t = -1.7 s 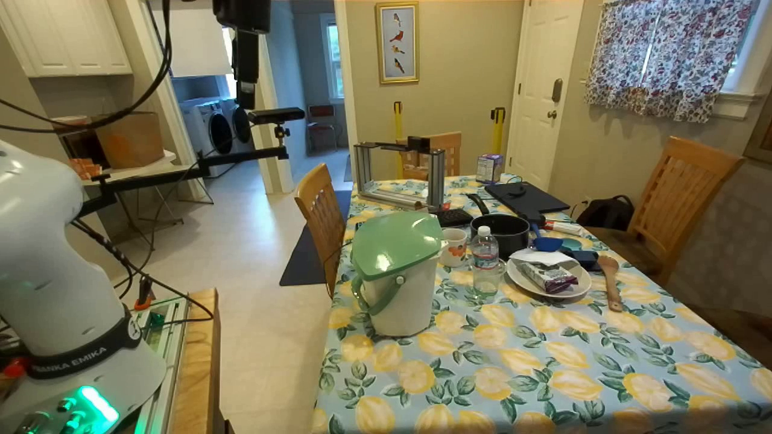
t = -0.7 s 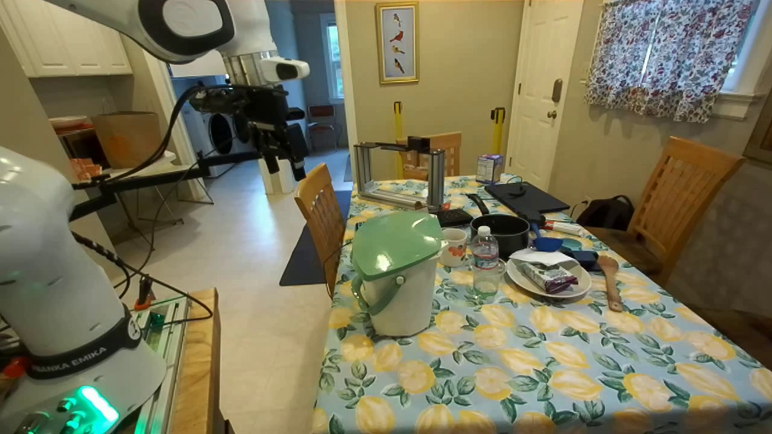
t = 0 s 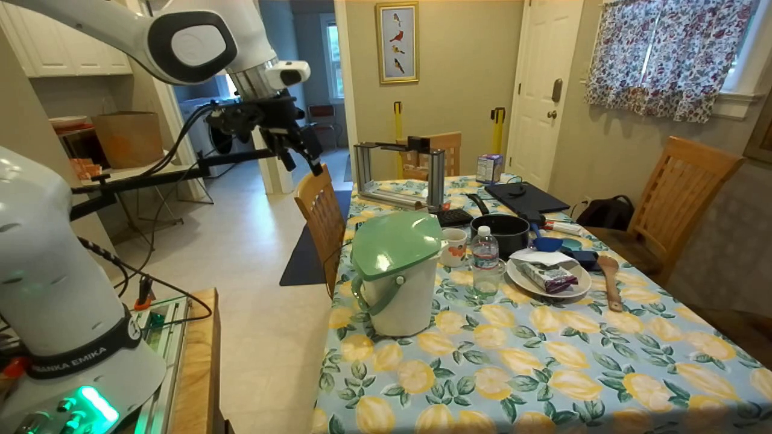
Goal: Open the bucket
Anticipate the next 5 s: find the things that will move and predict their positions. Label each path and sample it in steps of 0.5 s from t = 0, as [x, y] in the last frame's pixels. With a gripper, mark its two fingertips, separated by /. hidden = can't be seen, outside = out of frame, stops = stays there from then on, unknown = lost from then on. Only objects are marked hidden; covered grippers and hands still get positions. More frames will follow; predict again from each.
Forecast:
gripper: [318, 175]/[294, 170] [329, 178]/[305, 174] [353, 180]/[332, 179] [356, 202]/[335, 203] [353, 203]/[333, 203] [350, 216]/[330, 214] [359, 220]/[336, 223] [361, 220]/[338, 224] [357, 226]/[333, 231] [365, 223]/[341, 233] [370, 229]/[346, 239]

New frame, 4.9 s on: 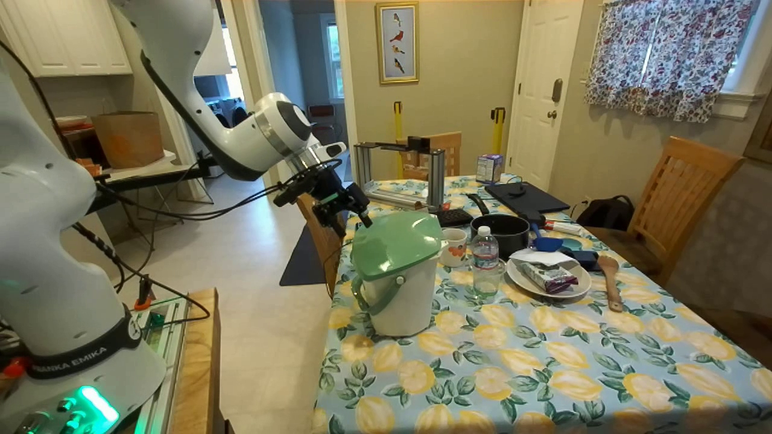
gripper: [369, 227]/[346, 237] [373, 228]/[350, 241] [373, 220]/[352, 236] [374, 219]/[355, 238] [374, 217]/[357, 238] [374, 218]/[357, 239] [374, 222]/[357, 244] [374, 218]/[359, 241] [373, 213]/[358, 237] [373, 209]/[358, 233] [374, 200]/[361, 224]

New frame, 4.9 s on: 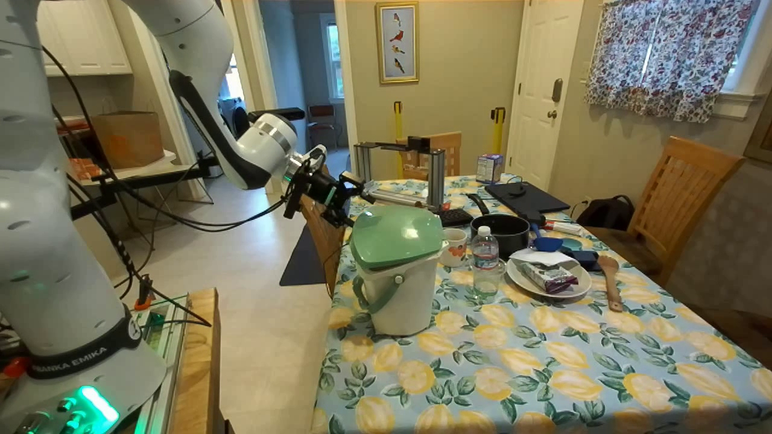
green bucket lid: [396, 235] [396, 224] [401, 213] [407, 204] [411, 200] [413, 203] [404, 226] [398, 242] stops
gripper: [374, 203]/[360, 227] [375, 186]/[363, 213] [377, 165]/[366, 196] [384, 143]/[375, 179] [392, 134]/[382, 172] [400, 127]/[390, 168] [412, 115]/[400, 158] [384, 160]/[366, 183] [372, 201]/[351, 219] [371, 220]/[348, 236] [375, 217]/[354, 237]

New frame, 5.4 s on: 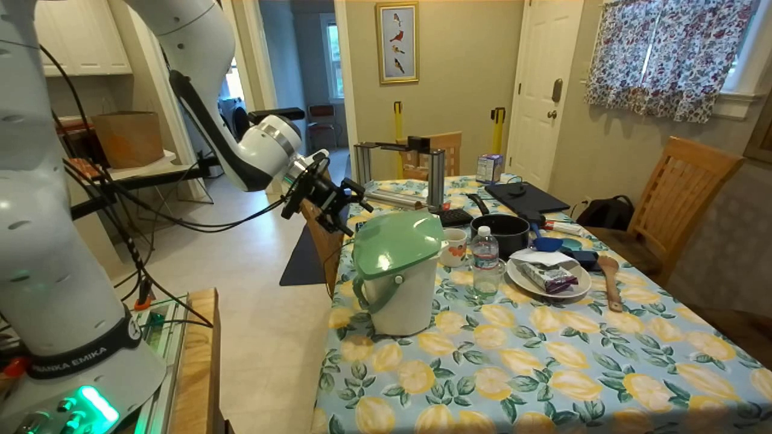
green bucket lid: [398, 242] [398, 242] [398, 242] [398, 242] [398, 240] [396, 229] [399, 218] [405, 208] [411, 201] [417, 197] [421, 196]
gripper: [372, 212]/[354, 234] [375, 215]/[358, 239] [375, 214]/[359, 239] [377, 215]/[362, 241] [376, 212]/[362, 237] [373, 188]/[362, 216] [379, 171]/[369, 202] [385, 152]/[376, 187] [399, 135]/[389, 175] [417, 137]/[402, 175] [427, 133]/[408, 169]

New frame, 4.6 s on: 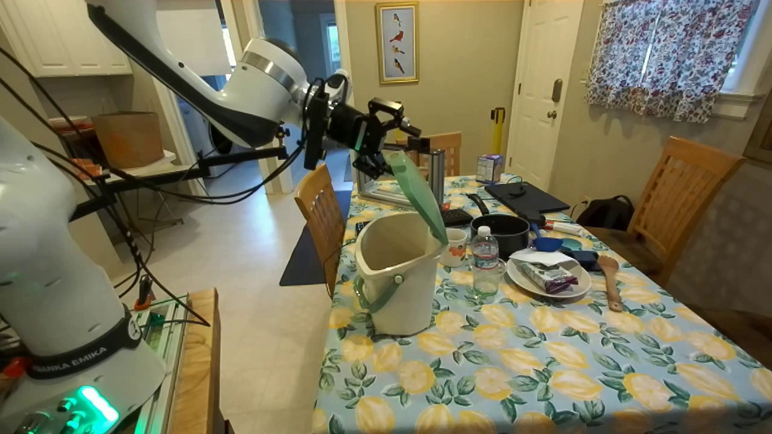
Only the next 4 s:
gripper: [419, 135]/[404, 174] [429, 132]/[409, 169] [441, 127]/[419, 166] [449, 123]/[425, 163] [431, 138]/[408, 172] [397, 138]/[379, 167] [361, 152]/[350, 170] [333, 167]/[328, 172] [312, 169]/[317, 167]

